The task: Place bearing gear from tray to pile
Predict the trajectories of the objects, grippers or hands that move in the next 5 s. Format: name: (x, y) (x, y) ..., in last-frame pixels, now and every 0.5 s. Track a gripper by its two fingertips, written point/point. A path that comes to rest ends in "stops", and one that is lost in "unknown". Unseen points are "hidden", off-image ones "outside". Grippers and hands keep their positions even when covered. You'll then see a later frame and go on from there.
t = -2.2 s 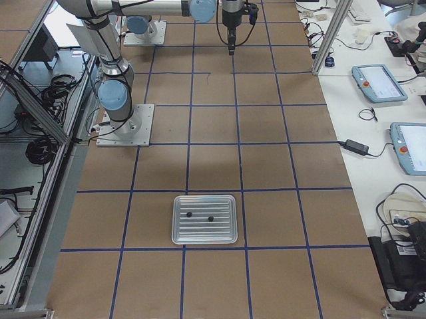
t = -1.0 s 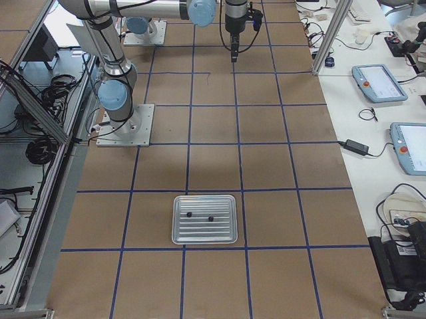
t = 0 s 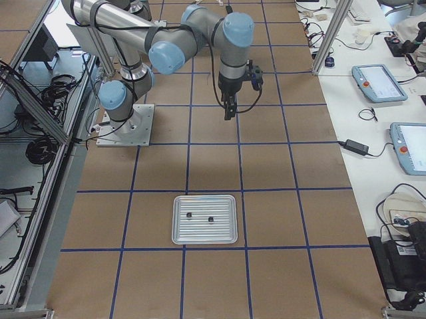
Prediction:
small black bearing gear: (189, 215) (189, 215) (189, 215) (189, 215) (189, 215) (189, 215) (193, 186) (202, 135) (213, 79) (220, 66) (226, 61)
robot's right gripper: (214, 134)/(218, 153) (197, 178)/(199, 196) (194, 197)/(196, 213) (190, 206)/(192, 219) (190, 209)/(191, 219) (190, 210)/(191, 215) (194, 186)/(195, 191) (201, 126)/(201, 131) (213, 74)/(213, 78) (230, 49)/(230, 53) (232, 50)/(232, 53)

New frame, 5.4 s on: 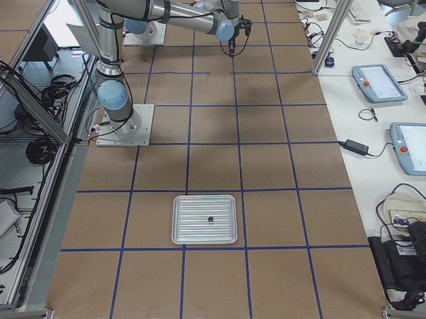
small black bearing gear: (232, 56) (231, 61) stops
robot's left gripper: outside outside outside/(218, 2) (225, 11)/(225, 19) (231, 32)/(230, 40) (232, 44)/(229, 52) (235, 53)/(232, 62) (233, 59)/(230, 67) (232, 61)/(229, 68) (231, 62)/(229, 67) (232, 62)/(231, 64)
robot's right gripper: (232, 56)/(232, 59) (236, 48)/(236, 59) (238, 47)/(242, 59) (231, 63)/(237, 76) (225, 97)/(231, 114) (224, 143)/(238, 160) (224, 180)/(242, 194) (220, 196)/(239, 207) (217, 206)/(236, 217) (210, 209)/(228, 221) (207, 210)/(223, 222)

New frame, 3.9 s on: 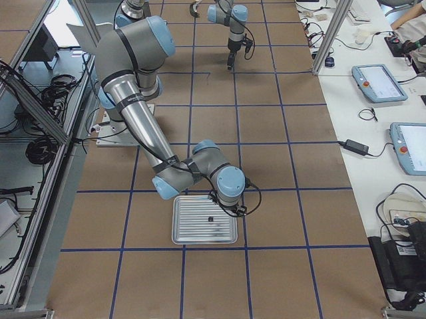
small black bearing gear: (230, 65) (231, 64) (231, 64) (231, 63) (240, 42) hidden hidden hidden hidden hidden hidden
small black bearing gear: (210, 219) hidden hidden hidden hidden hidden hidden hidden hidden (228, 75) (229, 72)
robot's left gripper: (232, 60)/(229, 68) (231, 62)/(229, 68) (232, 62)/(231, 64) (233, 59)/(232, 61) (241, 38)/(240, 40) (235, 13)/(235, 15) outside/(220, 1) outside/(215, 1) (214, 2)/(214, 4) stops
robot's right gripper: (217, 205)/(236, 216) (211, 209)/(229, 221) (207, 210)/(223, 222) (206, 212)/(221, 223) (209, 215)/(215, 219) (210, 215)/(214, 218) (212, 195)/(216, 199) (219, 138)/(223, 142) (225, 88)/(227, 92) (230, 60)/(232, 64) (237, 57)/(238, 59)

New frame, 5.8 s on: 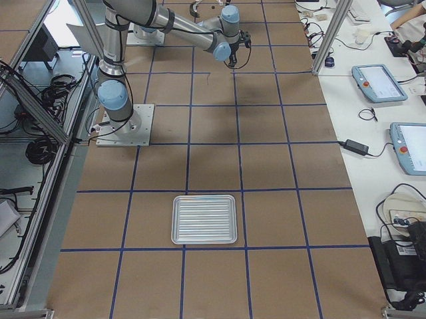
robot's left gripper: outside/(227, 6) (234, 7)/(232, 14) (235, 9)/(233, 17) (238, 16)/(236, 23) (241, 30)/(239, 39) (239, 51)/(237, 61) (234, 62)/(232, 72) (233, 66)/(230, 75) (232, 68)/(230, 76) (232, 71)/(231, 74) (234, 70)/(233, 72)
robot's right gripper: (232, 63)/(233, 66) (231, 63)/(232, 67) (235, 58)/(237, 67) (240, 48)/(242, 61) (237, 47)/(237, 60) (233, 47)/(233, 61) (234, 44)/(234, 57) (235, 43)/(235, 56) stops

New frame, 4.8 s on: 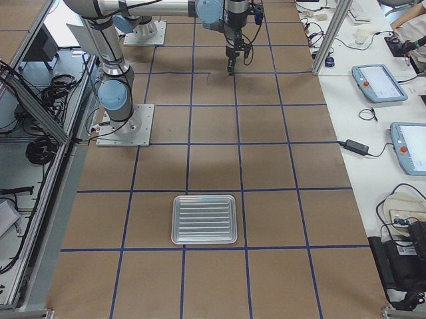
robot's left gripper: (233, 71)/(232, 74) (236, 66)/(236, 69) (243, 44)/(243, 47) (243, 19)/(242, 21) (233, 3)/(233, 5) outside (219, 1)/(218, 3) (217, 4)/(217, 5) (216, 5)/(215, 6) (214, 4)/(213, 6) outside/(214, 5)

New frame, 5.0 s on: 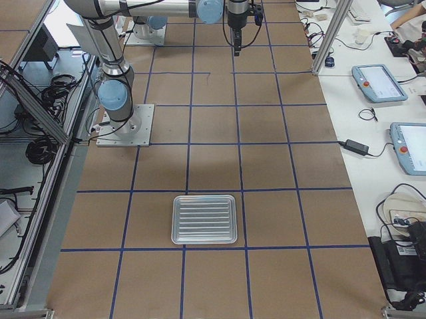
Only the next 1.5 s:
robot's left gripper: outside/(214, 4) outside outside outside

